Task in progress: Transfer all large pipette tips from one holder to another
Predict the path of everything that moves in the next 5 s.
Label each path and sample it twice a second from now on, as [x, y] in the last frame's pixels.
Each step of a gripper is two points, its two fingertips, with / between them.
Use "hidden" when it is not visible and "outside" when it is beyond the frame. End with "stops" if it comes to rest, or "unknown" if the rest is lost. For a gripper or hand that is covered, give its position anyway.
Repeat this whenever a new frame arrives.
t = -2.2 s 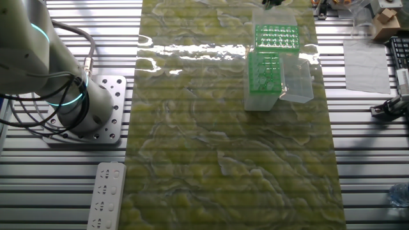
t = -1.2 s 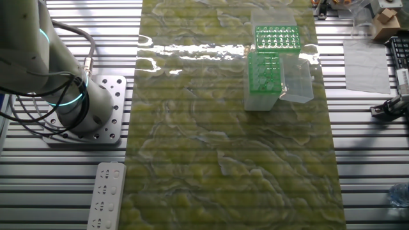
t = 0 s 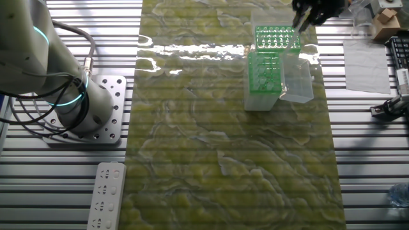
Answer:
clear large pipette tip: [291, 41] [287, 47] [283, 50] [280, 52] [277, 59] [274, 64] [272, 69] [270, 73] stops
gripper: [296, 29]/[299, 32] [290, 36]/[293, 38] [286, 38]/[289, 40] [283, 41]/[286, 43] [281, 46]/[284, 48] [279, 42]/[287, 48] [271, 26]/[287, 41] [262, 21]/[274, 37] [258, 24]/[267, 38] [256, 31]/[263, 42] [257, 34]/[262, 42]

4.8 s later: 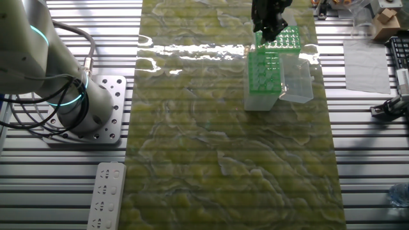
clear large pipette tip: [257, 49] [257, 49] [256, 42] [260, 30] [266, 19] [277, 10] [285, 18] [285, 29] [283, 37] [278, 42] [275, 44]
gripper: [257, 32]/[263, 43] [258, 36]/[261, 40] [259, 28]/[261, 30] [262, 14]/[263, 16] [274, 4]/[276, 6] outside [293, 6]/[296, 8] [295, 17]/[298, 19] [287, 24]/[290, 26] [282, 28]/[285, 31] [279, 30]/[282, 32]

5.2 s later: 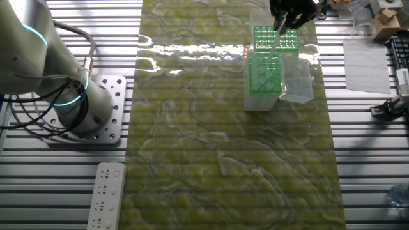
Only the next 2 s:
clear large pipette tip: [274, 44] [272, 48] [270, 58] [267, 69] [267, 69]
gripper: [278, 31]/[281, 33] [275, 34]/[278, 36] [271, 37]/[277, 41] [266, 30]/[284, 44] [272, 23]/[279, 33]

